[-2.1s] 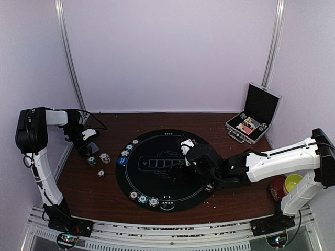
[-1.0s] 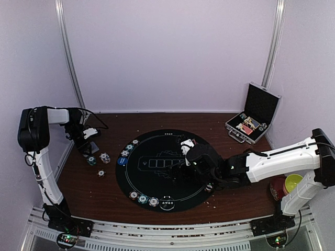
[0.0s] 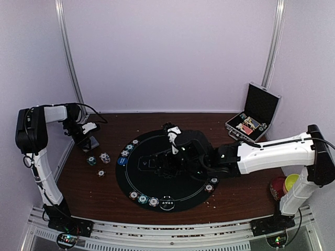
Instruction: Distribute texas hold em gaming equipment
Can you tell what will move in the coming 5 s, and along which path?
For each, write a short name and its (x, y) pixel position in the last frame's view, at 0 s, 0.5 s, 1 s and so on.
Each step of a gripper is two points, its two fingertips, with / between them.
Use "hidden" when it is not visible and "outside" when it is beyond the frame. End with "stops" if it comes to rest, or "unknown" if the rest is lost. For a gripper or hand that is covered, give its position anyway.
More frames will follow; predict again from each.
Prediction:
deck of blue-backed cards: (91, 144) (99, 140) (105, 139) (110, 142) (112, 147) (114, 151) (124, 153) (136, 142) (141, 146) stops
blue-backed playing card: (91, 143) (99, 139) (105, 138) (110, 141) (112, 147) (114, 150) (124, 153) (136, 142) (141, 146) stops
left gripper: (87, 149)/(95, 138) (95, 146)/(102, 133) (101, 145)/(108, 132) (105, 148)/(113, 135) (108, 153)/(116, 140) (111, 157)/(118, 143) (117, 153)/(127, 128) (131, 149)/(140, 120) (141, 154)/(153, 131) (140, 153)/(151, 134) (140, 152)/(146, 138)
right gripper: (156, 170)/(152, 158) (137, 156)/(134, 146) (123, 147)/(120, 138) (118, 147)/(114, 137) (119, 150)/(114, 140) (120, 151)/(115, 145) (129, 152)/(125, 147) (141, 140)/(138, 135) (147, 145)/(143, 140) (147, 145)/(144, 138) (147, 147)/(144, 137)

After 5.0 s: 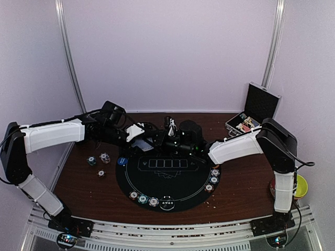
deck of blue-backed cards: (142, 145) (143, 154) (142, 157) (142, 158) (141, 158) (141, 158) (142, 159) (142, 159) (142, 159) (141, 159) (136, 155)
blue-backed playing card: (142, 145) (143, 153) (142, 157) (142, 157) (141, 158) (141, 158) (142, 158) (146, 158) (157, 151) (163, 150) (149, 162)
left gripper: (140, 152)/(146, 139) (141, 160)/(146, 148) (140, 164)/(145, 151) (139, 164)/(145, 151) (139, 165)/(144, 152) (139, 165)/(144, 152) (139, 165)/(145, 152) (139, 166)/(145, 153) (139, 166)/(145, 153) (138, 165)/(144, 152) (134, 162)/(140, 148)
right gripper: (147, 147)/(144, 136) (151, 150)/(148, 139) (152, 157)/(150, 147) (146, 159)/(142, 150) (143, 161)/(139, 155) (146, 161)/(143, 156) (149, 159)/(146, 156) (152, 157)/(150, 155) (164, 150)/(162, 148) (169, 149)/(167, 147) (154, 160)/(153, 158)

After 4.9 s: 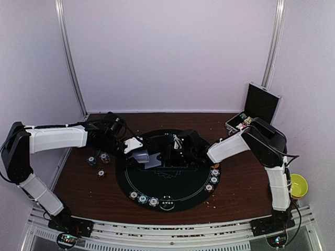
deck of blue-backed cards: (138, 157) (126, 149) (124, 147) (124, 148) (131, 154) (134, 158) (135, 162) (135, 163) (149, 155) (173, 155) (182, 162)
blue-backed playing card: (153, 161) (131, 169) (125, 173) stops
blue-backed playing card: (138, 156) (126, 149) (124, 147) (124, 148) (131, 154) (134, 157) (135, 161) (135, 163) (149, 155) (173, 155) (182, 162)
left gripper: (136, 164)/(142, 150) (124, 156)/(130, 141) (121, 154)/(128, 140) (122, 155)/(129, 140) (129, 161)/(135, 147) (132, 164)/(138, 150) (133, 168)/(139, 154) (133, 171)/(140, 153) (131, 168)/(140, 142) (131, 165)/(140, 136) (131, 164)/(141, 134)
right gripper: (159, 159)/(157, 157) (136, 167)/(135, 165) (131, 170)/(129, 166) (145, 161)/(142, 152) (155, 150)/(152, 141) (141, 161)/(137, 155) (138, 163)/(134, 158) (137, 164)/(133, 159) (150, 155)/(147, 152) (174, 154)/(171, 152) (182, 160)/(179, 159)

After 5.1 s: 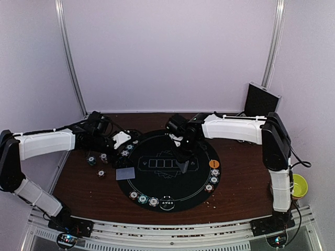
deck of blue-backed cards: (182, 164) (182, 167) (182, 167) (176, 163) (157, 151) (141, 156) (135, 159) (134, 159) (135, 161) (135, 165) (134, 166)
blue-backed playing card: (182, 164) (182, 167) (182, 167) (176, 163) (157, 151) (141, 156) (135, 158) (134, 158) (135, 161) (135, 165) (134, 166)
left gripper: (131, 164)/(141, 133) (131, 164)/(141, 133) (131, 164)/(141, 133) (133, 164)/(143, 134) (135, 165)/(147, 136) (137, 167)/(148, 139) (136, 168)/(145, 145) (134, 166)/(140, 150) (134, 168)/(139, 154) (133, 171)/(139, 159) (132, 172)/(139, 159)
right gripper: (183, 161)/(179, 161) (182, 164)/(178, 164) (182, 164)/(178, 164) (177, 161)/(173, 161) (159, 151)/(156, 149) (143, 157)/(140, 155) (138, 158)/(135, 154) (138, 160)/(134, 155) (139, 163)/(135, 156) (141, 167)/(137, 157) (138, 169)/(134, 162)

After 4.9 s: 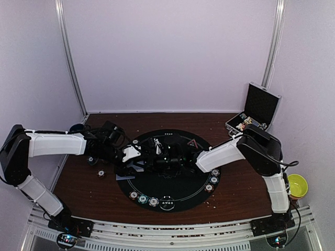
blue-backed playing card: (134, 166) (134, 166) (134, 165) (134, 166) (134, 167) (135, 167) (135, 166) (135, 166) (138, 166) (148, 162) (159, 157)
right gripper: (138, 169)/(134, 162) (137, 167)/(134, 162) (137, 167)/(133, 162) (137, 168)/(133, 164) (138, 169)/(135, 165) (140, 168)/(137, 164) (141, 168)/(138, 163) (138, 168)/(135, 163) (142, 167)/(139, 165) (153, 163)/(150, 161) (164, 158)/(162, 157)

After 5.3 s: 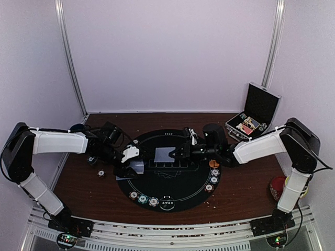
blue-backed playing card: (165, 155) (193, 151) (209, 152) (209, 151) (208, 151) (208, 151) hidden hidden (208, 151) stops
right gripper: (171, 156)/(169, 154) (198, 152)/(196, 150) (213, 153)/(211, 151) (214, 151)/(212, 150) (209, 151)/(207, 147) (199, 150)/(196, 142) (181, 153)/(178, 144) (159, 160)/(156, 152) (140, 166)/(135, 159) (137, 168)/(134, 162) (136, 169)/(132, 165)

